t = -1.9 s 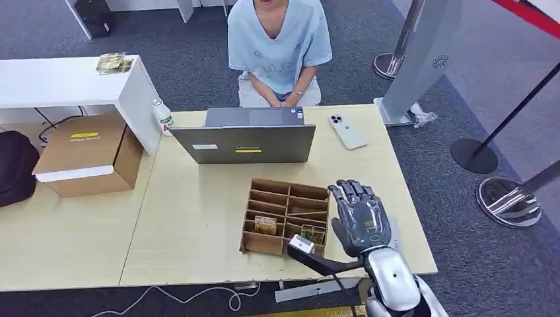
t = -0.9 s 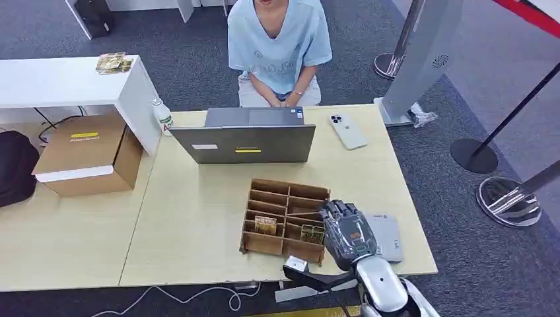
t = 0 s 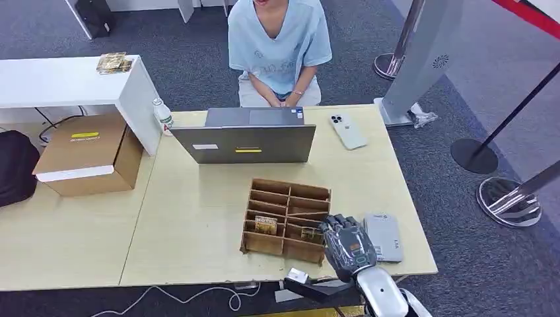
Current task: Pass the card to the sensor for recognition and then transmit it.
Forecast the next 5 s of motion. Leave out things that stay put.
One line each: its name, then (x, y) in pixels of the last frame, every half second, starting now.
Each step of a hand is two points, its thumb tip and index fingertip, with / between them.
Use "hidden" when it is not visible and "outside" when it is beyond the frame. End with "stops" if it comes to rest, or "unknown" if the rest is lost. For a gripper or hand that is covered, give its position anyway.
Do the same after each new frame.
green-gold card: (312, 236) (313, 242) (314, 247) (314, 251) (314, 251) (314, 251) hidden hidden (314, 251) stops
robot hand: (327, 248)/(320, 226) (327, 245)/(321, 226) (327, 242)/(321, 225) (326, 240)/(320, 219) (327, 242)/(317, 201) (332, 238)/(328, 190) (343, 237)/(348, 184) (353, 253)/(360, 198) (359, 266)/(366, 213) (346, 271)/(347, 233) (333, 276)/(328, 254)

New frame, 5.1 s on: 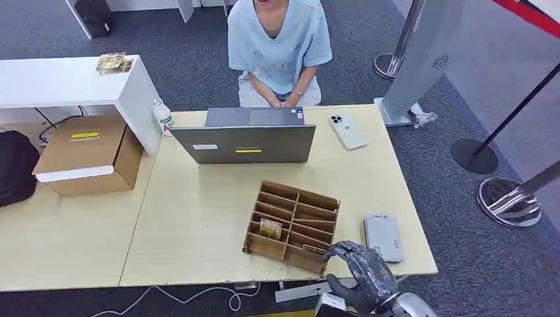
robot hand: (330, 277)/(325, 258) (325, 274)/(320, 255) (323, 271)/(317, 244) (322, 267)/(316, 245) (321, 263)/(315, 243) (320, 259)/(314, 241) (319, 254)/(314, 239) (320, 250)/(314, 237) stops

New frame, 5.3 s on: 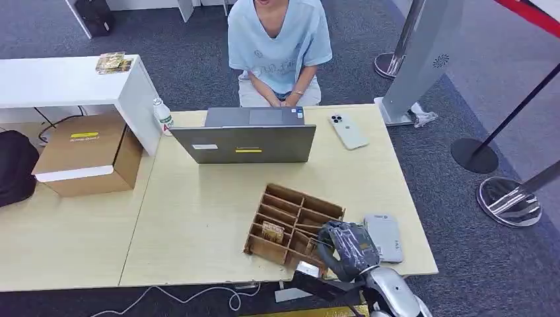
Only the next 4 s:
green-gold card: (318, 246) (319, 246) (318, 243) (315, 235) (315, 212) (311, 143) (290, 74) (284, 45) (289, 42)
brown-gold card: hidden hidden hidden hidden hidden (316, 62) hidden hidden (287, 71)
robot hand: (321, 244)/(319, 240) (320, 244)/(319, 239) (323, 241)/(322, 236) (327, 229)/(326, 225) (335, 214)/(333, 208) (329, 147)/(328, 142) (298, 78)/(297, 71) (288, 51)/(287, 42) (293, 52)/(291, 43)
human hand on the right: (284, 103)/(285, 109) (284, 103)/(285, 109) (284, 103)/(285, 109) (284, 103)/(285, 109) (288, 97)/(290, 104) (312, 65)/(311, 70) outside outside (291, 75)/(290, 81)

